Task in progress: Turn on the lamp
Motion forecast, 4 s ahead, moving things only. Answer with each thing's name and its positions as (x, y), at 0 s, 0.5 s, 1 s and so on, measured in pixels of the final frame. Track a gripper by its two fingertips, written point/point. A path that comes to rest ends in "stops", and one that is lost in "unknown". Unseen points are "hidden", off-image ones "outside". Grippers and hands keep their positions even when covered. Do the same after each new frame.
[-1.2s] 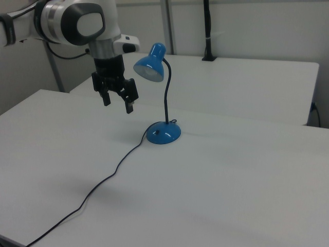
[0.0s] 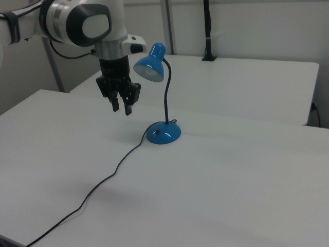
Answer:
gripper: (129, 113)/(118, 110) (131, 113)/(131, 113) (150, 127)/(149, 127) (155, 130)/(155, 130) (157, 125)/(157, 125) (157, 129)/(157, 129) (157, 129)/(157, 129) (156, 126)/(156, 126) (140, 126)/(140, 126)

